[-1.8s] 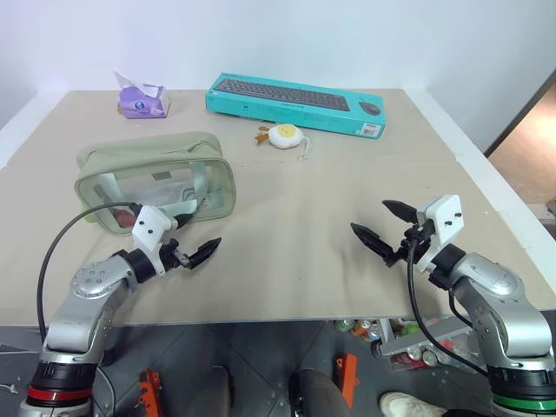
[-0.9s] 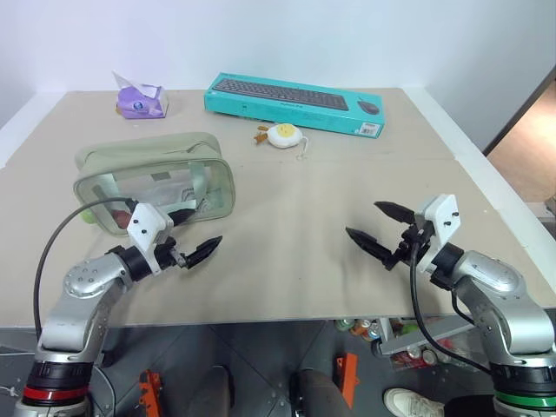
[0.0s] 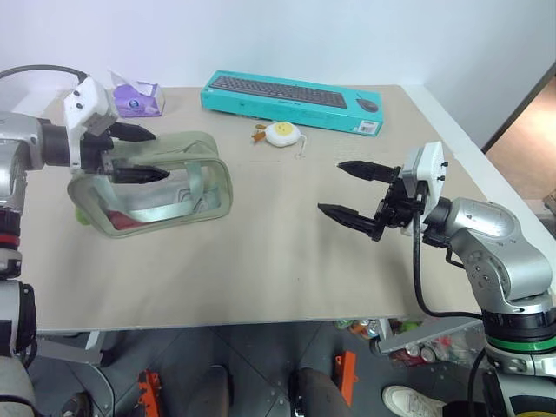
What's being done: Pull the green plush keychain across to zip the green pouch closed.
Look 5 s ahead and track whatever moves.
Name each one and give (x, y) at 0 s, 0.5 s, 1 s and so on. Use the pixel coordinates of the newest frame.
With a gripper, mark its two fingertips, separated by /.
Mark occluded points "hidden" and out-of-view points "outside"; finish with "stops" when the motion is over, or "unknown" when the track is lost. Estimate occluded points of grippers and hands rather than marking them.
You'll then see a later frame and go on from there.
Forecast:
green pouch with clear window: (154, 182) (151, 185) (195, 184) (261, 187) (284, 191) (290, 198) stops
green plush keychain: (85, 214) (84, 214) (128, 209) (189, 204) (209, 205) (212, 211) (211, 216) (214, 215) stops
left gripper: (156, 137)/(170, 174) (157, 156)/(169, 175) (201, 159)/(213, 175) (268, 161)/(278, 178) (294, 167)/(302, 185) (303, 169)/(308, 194) (279, 139)/(285, 174) (189, 155)/(216, 181) (178, 194)/(211, 217) (183, 195)/(214, 213) (190, 195)/(218, 213)
right gripper: (337, 165)/(317, 205) (341, 170)/(320, 209) (346, 168)/(324, 206) (363, 160)/(337, 197) (368, 161)/(341, 197) (368, 162)/(341, 197) (368, 168)/(342, 203) (375, 171)/(349, 207) (371, 181)/(354, 205) (367, 190)/(354, 199) (368, 192)/(356, 199)

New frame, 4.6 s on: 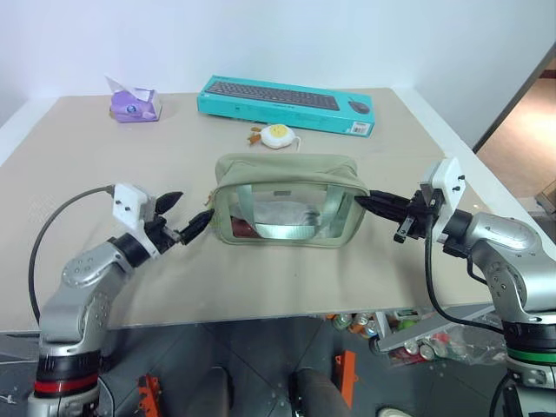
green plush keychain: (214, 212) (215, 211) (216, 210) (217, 209) (219, 207) (221, 199) (220, 198) (219, 193) (215, 185) (240, 129) (277, 105)
left gripper: (183, 193)/(215, 209) (192, 196)/(219, 214) (201, 198)/(224, 219) (201, 198)/(222, 220) (194, 195)/(216, 218) (205, 195)/(223, 221) (210, 194)/(228, 221) (217, 201)/(225, 216) (217, 196)/(221, 202) (241, 145)/(244, 152) (270, 122)/(274, 132)
right gripper: (366, 191)/(354, 197) (368, 193)/(357, 199) (371, 194)/(360, 201) stops

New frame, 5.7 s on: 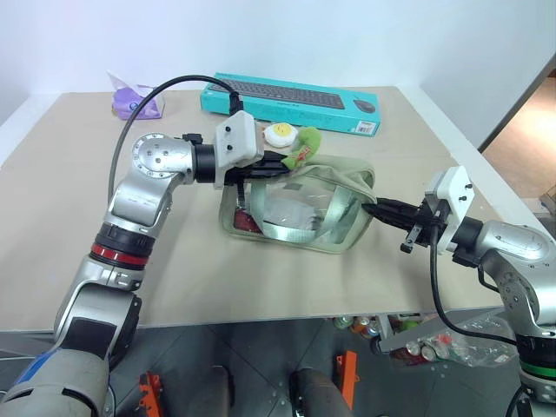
green plush keychain: (303, 148) (280, 169) (271, 162) (270, 161) (269, 161) (269, 161) (271, 163) (274, 165) (273, 166) (272, 166) (284, 150)
left gripper: (289, 159)/(291, 169) (274, 158)/(276, 188) (239, 131)/(247, 176) (208, 181)/(226, 213) (212, 183)/(232, 205) (222, 191)/(229, 196) (223, 194)/(230, 198) (225, 199)/(232, 204) (226, 201)/(233, 206) (226, 197)/(233, 201) (224, 191)/(231, 195)
right gripper: (371, 198)/(361, 205) (367, 198)/(356, 205) (366, 198)/(355, 205) (365, 196)/(354, 203) (363, 196)/(353, 203) (367, 192)/(355, 204) (370, 156)/(350, 188) (313, 125)/(293, 152) (293, 145)/(278, 170) (291, 153)/(279, 167) (305, 138)/(294, 148)

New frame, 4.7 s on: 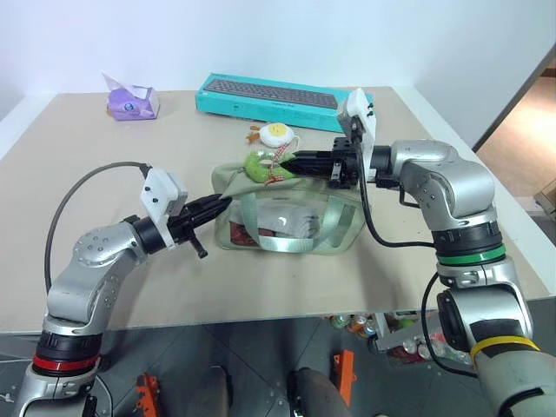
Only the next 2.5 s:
green pouch with clear window: (289, 208) (289, 203) (289, 198) (289, 193) (287, 191) (286, 189)
green plush keychain: (270, 167) (293, 138) (316, 110) (348, 106) (359, 168) (369, 216)
left gripper: (226, 194)/(233, 198) (223, 190)/(230, 194) (220, 186)/(227, 189) (218, 181)/(225, 185) (216, 177)/(224, 179) (215, 173)/(223, 175)
right gripper: (290, 155)/(280, 164) (315, 128)/(304, 137) (339, 101)/(328, 109) (369, 98)/(359, 107) (370, 163)/(364, 170) (373, 215)/(368, 220)

